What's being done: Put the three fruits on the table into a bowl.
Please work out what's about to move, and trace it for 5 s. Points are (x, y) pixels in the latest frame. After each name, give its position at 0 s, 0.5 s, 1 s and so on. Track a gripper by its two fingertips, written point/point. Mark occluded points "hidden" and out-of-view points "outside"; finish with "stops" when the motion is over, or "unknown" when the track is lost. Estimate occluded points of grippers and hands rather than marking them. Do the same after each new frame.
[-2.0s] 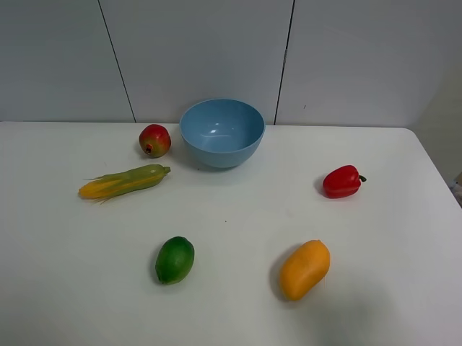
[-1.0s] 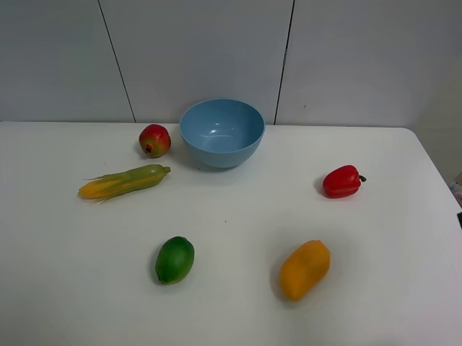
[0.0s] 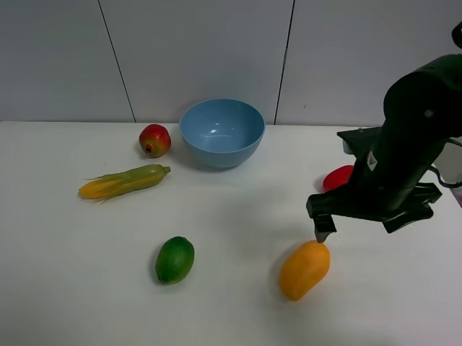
orange mango: (305, 270) (305, 270) (305, 270) (308, 272) (311, 275) (315, 278) (318, 271) (302, 209) (269, 115) (231, 111) (216, 138)
right gripper: (320, 241)/(389, 232) (308, 246)/(370, 259) (289, 243)/(344, 262) (290, 251)/(341, 266) (292, 259)/(338, 271) (294, 267)/(336, 276) (296, 261)/(339, 267) (281, 197)/(324, 202) (248, 101)/(291, 105) (216, 104)/(247, 102) (208, 104)/(255, 97)

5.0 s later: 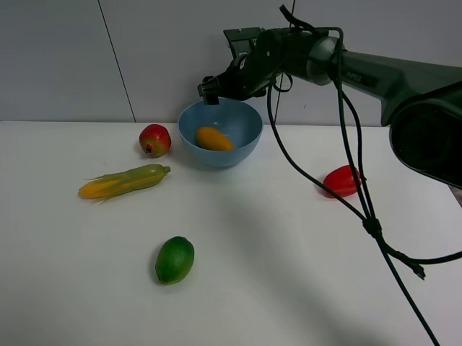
orange mango: (214, 140) (215, 140) (230, 135) hidden hidden hidden hidden (230, 135) (230, 135) (230, 135) hidden
green lime: (175, 260) (175, 260) (175, 260) (175, 260) (175, 260) (175, 260) (175, 260) (176, 260) (176, 260) (177, 252) (177, 234)
right gripper: (207, 104)/(256, 97) (155, 131)/(197, 116) (115, 226)/(172, 210) (146, 261)/(200, 245) (149, 263)/(200, 248) (147, 266)/(203, 250) (149, 269)/(204, 252) (157, 270)/(199, 257) (158, 270)/(199, 258) (158, 260)/(199, 250) (158, 238)/(200, 232)

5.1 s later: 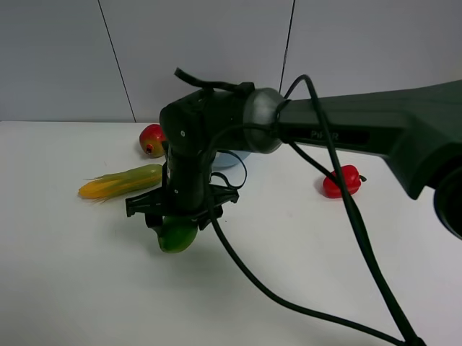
green lime: (178, 231) (199, 118) (204, 130) (208, 141) stops
right gripper: (158, 234)/(201, 229) (184, 118)/(221, 122) (190, 116)/(231, 116) (196, 113)/(241, 110) outside outside outside outside outside outside outside

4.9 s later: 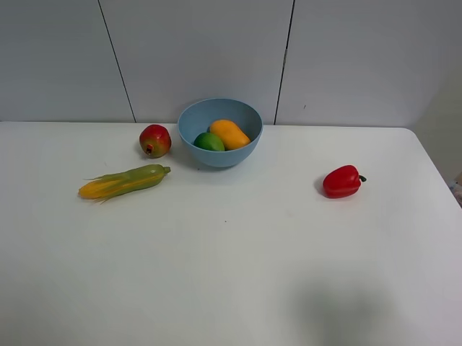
left gripper: outside outside outside outside outside (117, 119)/(122, 108) (137, 124)/(141, 114) (151, 132)/(155, 121) (159, 138)/(162, 127) (166, 138)/(170, 128) (170, 141)/(173, 131)

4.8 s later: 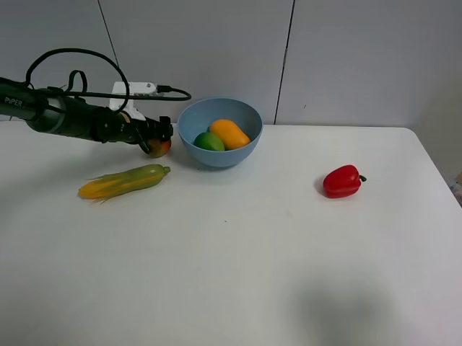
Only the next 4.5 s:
red pomegranate: (155, 141) (155, 141) (152, 137) (150, 113) (190, 99) (237, 140) stops
left gripper: (169, 138)/(173, 129) (171, 143)/(174, 133) (167, 142)/(172, 133) (165, 120)/(172, 111) (203, 106)/(211, 96) (241, 126)/(246, 110) (236, 89)/(244, 76) outside outside outside

